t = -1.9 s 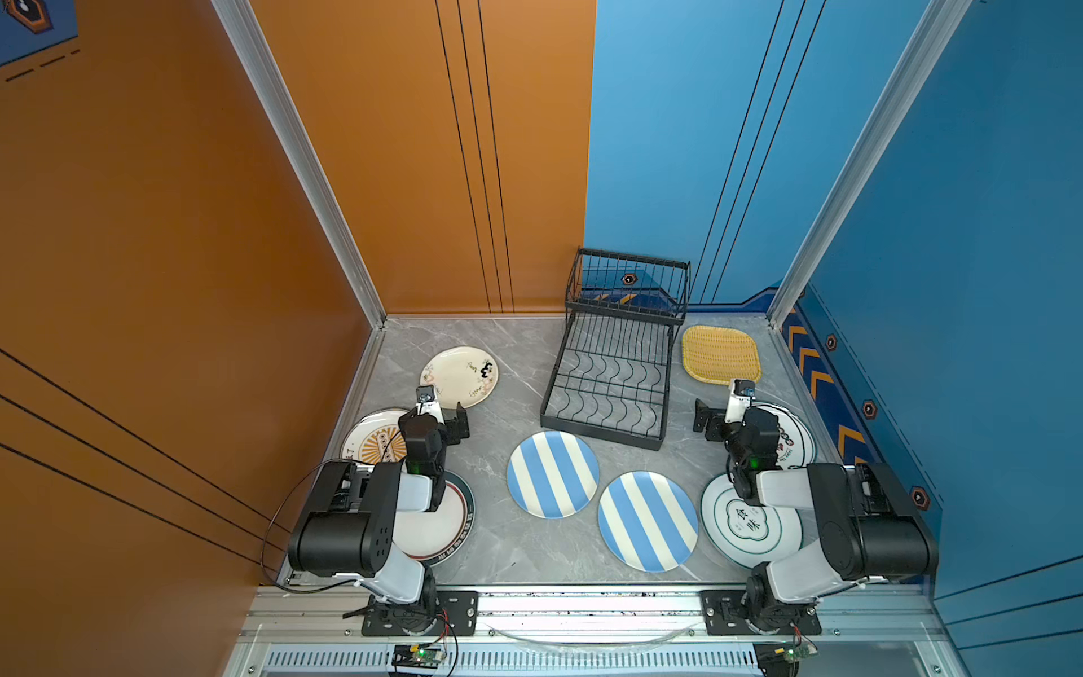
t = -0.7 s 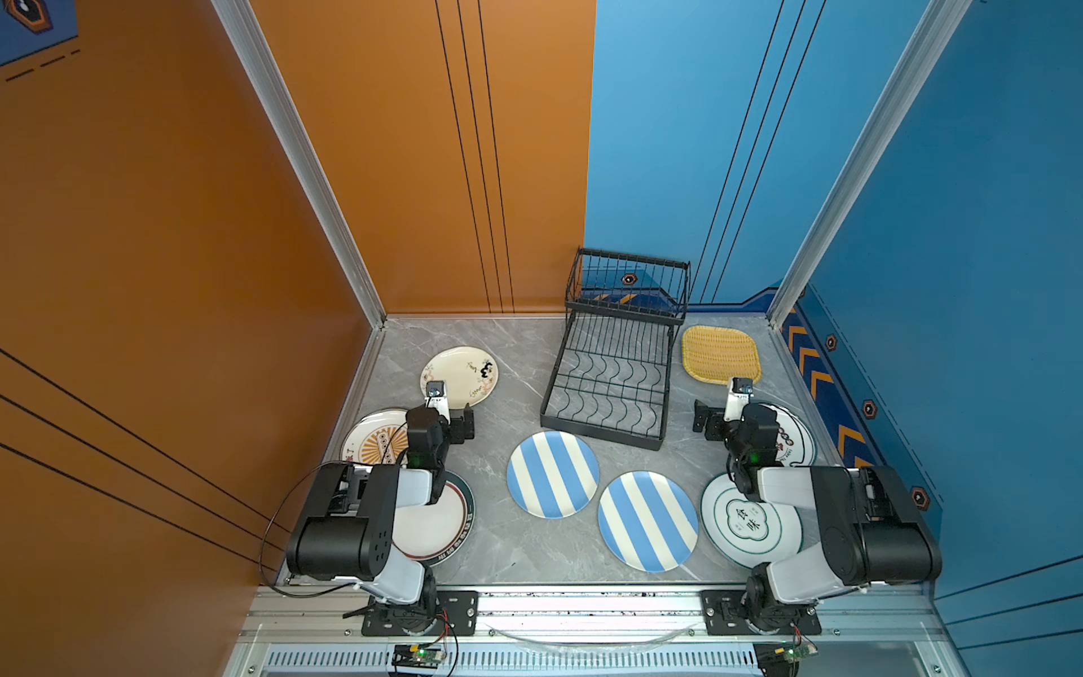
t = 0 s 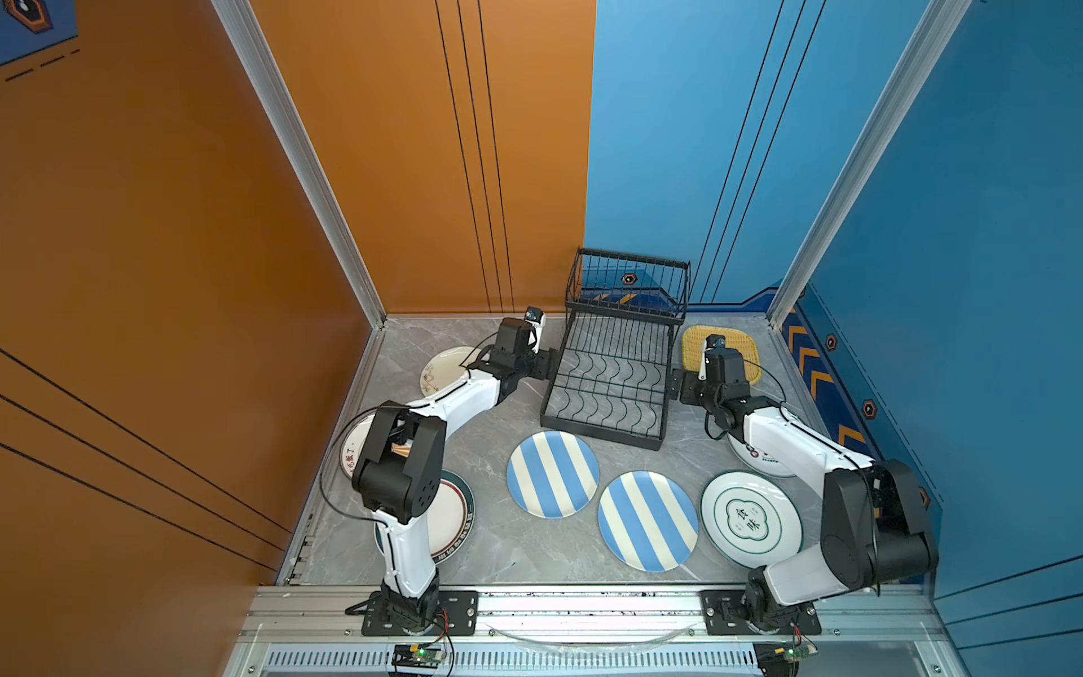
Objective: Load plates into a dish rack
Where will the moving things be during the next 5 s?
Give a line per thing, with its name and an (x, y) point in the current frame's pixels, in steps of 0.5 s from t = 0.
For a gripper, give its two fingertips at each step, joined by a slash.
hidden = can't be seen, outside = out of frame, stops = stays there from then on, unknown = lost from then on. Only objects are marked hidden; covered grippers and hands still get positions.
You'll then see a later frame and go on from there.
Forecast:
black wire dish rack: (616, 349) (616, 349) (616, 349) (614, 349) (599, 345) (594, 344) (589, 342) (587, 345) (584, 348) (585, 353) (587, 357)
robot's left gripper: (525, 348)/(554, 355) (548, 367)/(567, 371) (552, 375)/(560, 376) (551, 377)/(553, 377) (539, 381)/(541, 381) (531, 383)/(533, 383) (525, 396)/(547, 396) (507, 407)/(539, 405) (490, 453)/(524, 449) (497, 458)/(529, 455) (499, 460)/(531, 457)
robot's right gripper: (673, 377)/(713, 382) (654, 387)/(689, 395) (658, 394)/(678, 399) (660, 395)/(663, 396) (647, 387)/(651, 387) (637, 381)/(640, 381) (631, 387)/(648, 389) (611, 413)/(640, 411) (570, 434)/(599, 425) (588, 466)/(620, 456) (598, 474)/(627, 467)

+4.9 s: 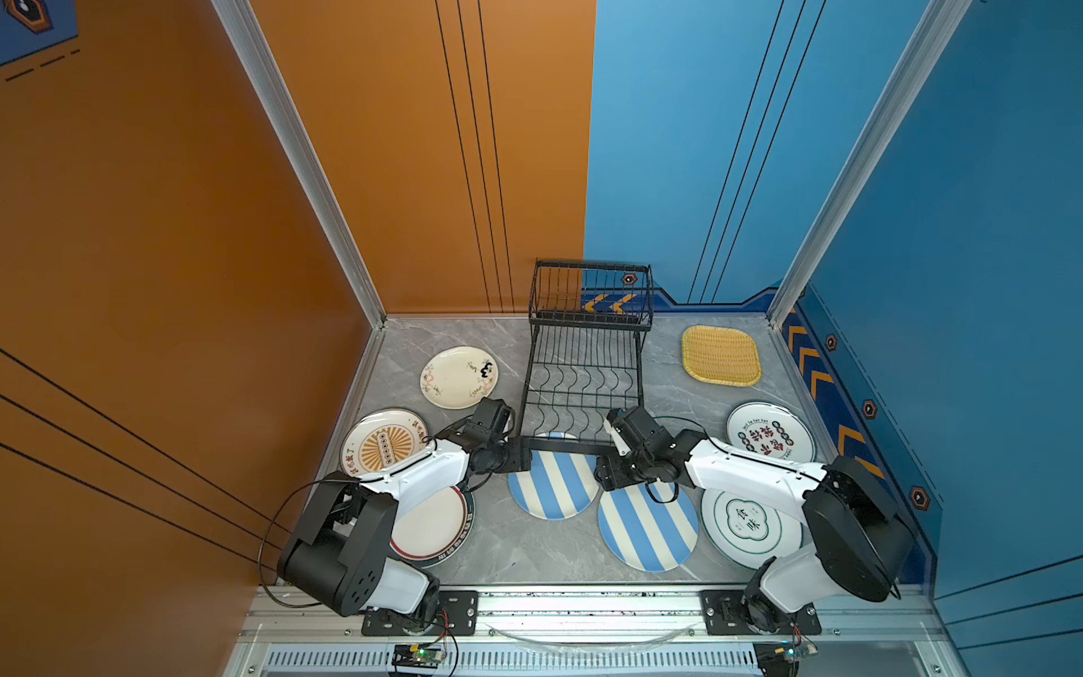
blue and white striped plate: (553, 476) (553, 476) (553, 476) (553, 476) (553, 476) (553, 481) (551, 493) stops
robot's left gripper: (499, 460)/(531, 457) (499, 460)/(531, 457) (498, 460)/(531, 457) (502, 460)/(535, 457) (512, 449)/(542, 448) (516, 452)/(544, 451) (509, 478)/(539, 476) (497, 495)/(527, 488) (501, 513)/(525, 505) (506, 512)/(528, 502) (514, 507)/(534, 498)
robot's right gripper: (596, 476)/(624, 469) (609, 458)/(638, 455) (608, 445)/(638, 444) (597, 449)/(629, 445) (578, 474)/(609, 468) (563, 469)/(594, 463) (560, 479)/(588, 471) (574, 480)/(599, 476) (573, 483)/(595, 481) (571, 485)/(590, 483) (567, 486)/(583, 487)

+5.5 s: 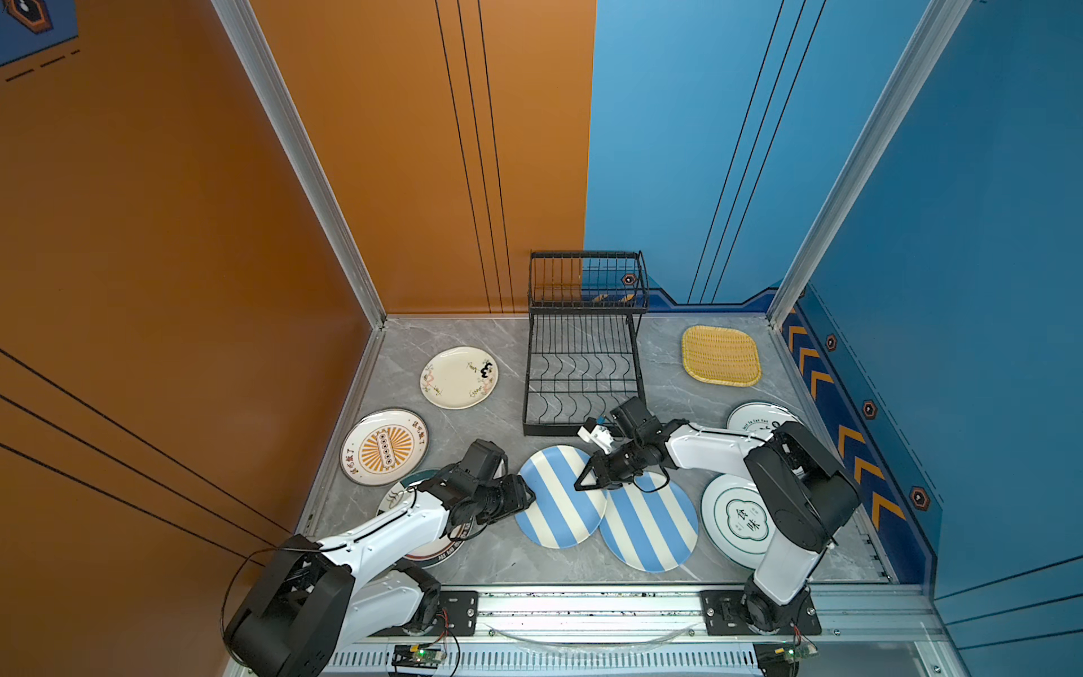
blue and white striped plate: (560, 496) (568, 486) (616, 395) (648, 297) (650, 251) (642, 257) stops
robot's left gripper: (514, 507)/(534, 498) (503, 507)/(532, 496) (505, 463)/(537, 452) (515, 443)/(549, 433) (517, 435)/(552, 425) (519, 434)/(554, 424) (518, 434)/(554, 423) (518, 435)/(553, 424) (520, 437)/(555, 427) (524, 447)/(559, 439) (526, 452)/(561, 446)
robot's right gripper: (576, 488)/(581, 488) (583, 482)/(584, 482) (629, 398)/(632, 398) (661, 301)/(665, 301) (662, 250)/(665, 250) (649, 263)/(652, 263) (644, 266)/(654, 266) (640, 267)/(671, 268) (658, 314)/(700, 319) (667, 422)/(712, 431) (660, 473)/(701, 485)

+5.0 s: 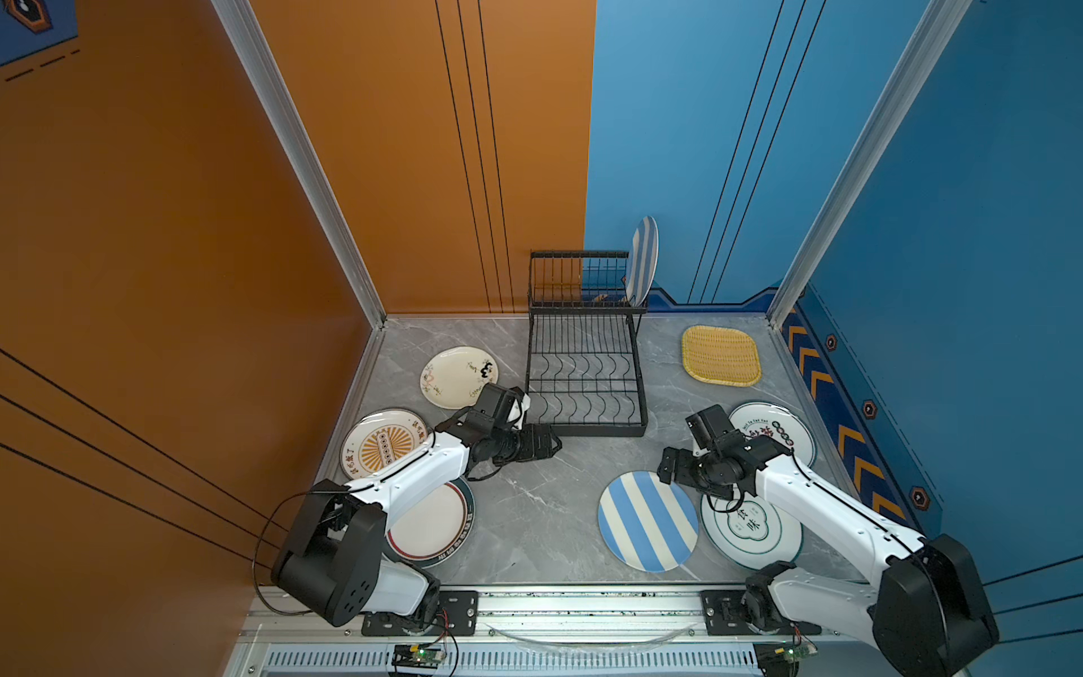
blue and white striped plate: (648, 521) (648, 521) (641, 524) (633, 526) (632, 526) (611, 526) (580, 526) (578, 526) (580, 525) (586, 521) (590, 514)
robot's left gripper: (526, 452)/(561, 446) (526, 453)/(562, 447) (525, 455)/(561, 449) (525, 457)/(560, 451) (527, 462)/(562, 456) (525, 468)/(560, 462) (517, 494)/(554, 488) (525, 524)/(555, 520) (531, 526)/(555, 520) (540, 520)/(562, 514) (542, 516)/(565, 510)
robot's right gripper: (659, 473)/(701, 485) (651, 479)/(692, 490) (642, 488)/(683, 498) (634, 487)/(673, 497) (645, 505)/(686, 517) (621, 509)/(657, 519) (590, 506)/(622, 513) (599, 513)/(629, 517) (603, 518)/(625, 522) (600, 517)/(617, 522) (607, 513)/(608, 514)

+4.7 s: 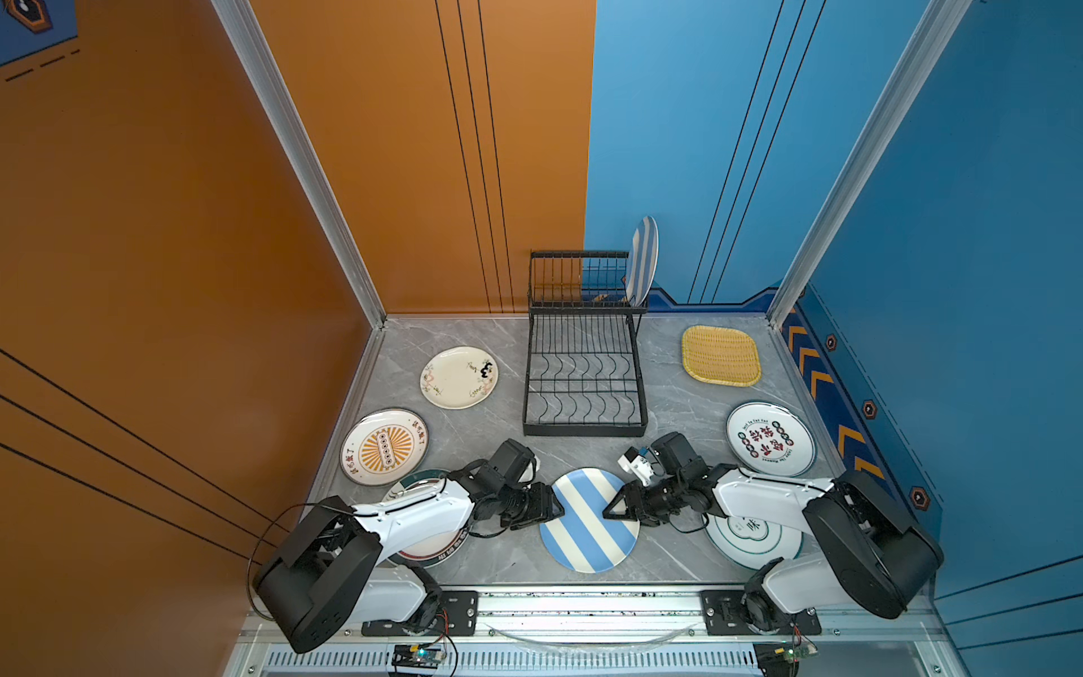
blue and white striped plate: (589, 520) (591, 511) (624, 443) (644, 348) (641, 269) (621, 241) (625, 245) (629, 255) stops
robot's left gripper: (541, 519)/(563, 513) (538, 512)/(565, 505) (526, 473)/(560, 465) (526, 447)/(561, 440) (528, 436)/(562, 430) stops
robot's right gripper: (604, 516)/(616, 520) (608, 510)/(609, 510) (639, 448)/(641, 448) (658, 358)/(661, 358) (653, 276)/(655, 276) (631, 252)/(633, 252) (634, 253)/(637, 253) (634, 266)/(637, 266) (633, 267)/(643, 268) (620, 269)/(647, 271) (642, 287)/(678, 291)

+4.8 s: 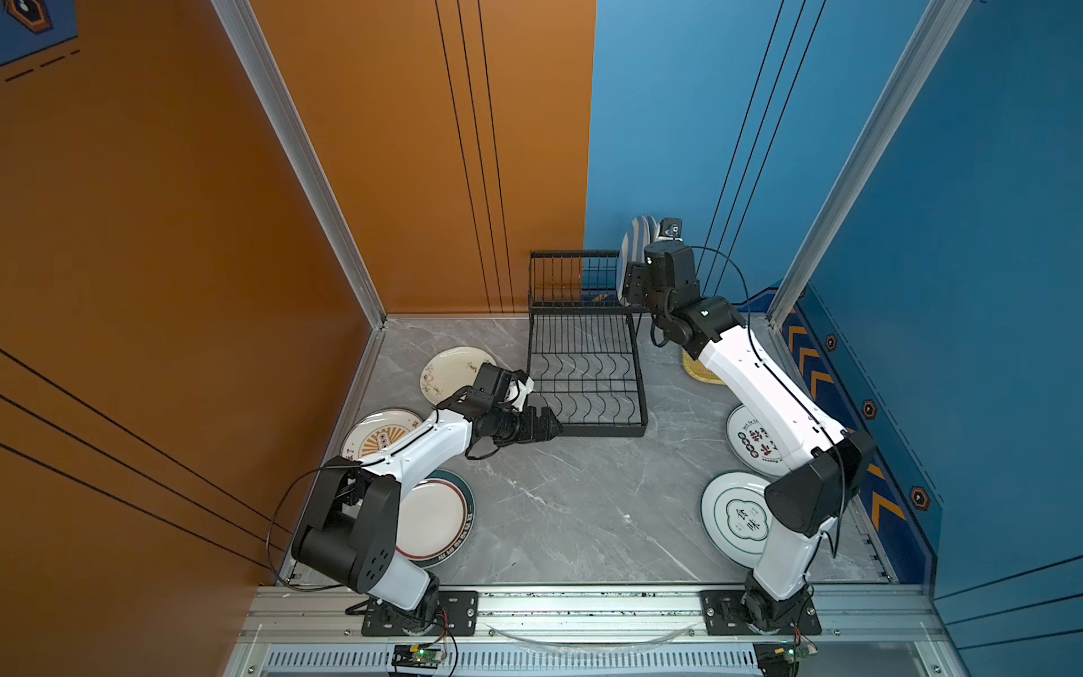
white plate with thin green rim: (751, 520) (751, 520) (751, 520) (751, 520) (750, 520) (723, 520) (674, 518) (642, 517) (625, 517) (605, 512) (585, 508)
robot's left gripper: (528, 435)/(562, 430) (533, 435)/(566, 431) (538, 441)/(571, 438) (543, 441)/(576, 438) (544, 440)/(577, 438) (539, 447)/(572, 444) (534, 450)/(566, 446) (531, 455)/(564, 451) (532, 457)/(565, 452) (531, 461)/(564, 456) (527, 486)/(562, 480)
robot's right gripper: (632, 268)/(666, 271) (663, 343)/(704, 350) (735, 431)/(778, 457) (762, 469)/(798, 507) (773, 481)/(803, 522) (744, 476)/(774, 515) (690, 473)/(721, 508) (636, 462)/(668, 490) (647, 499)/(682, 522) (608, 488)/(638, 508) (609, 484)/(633, 495)

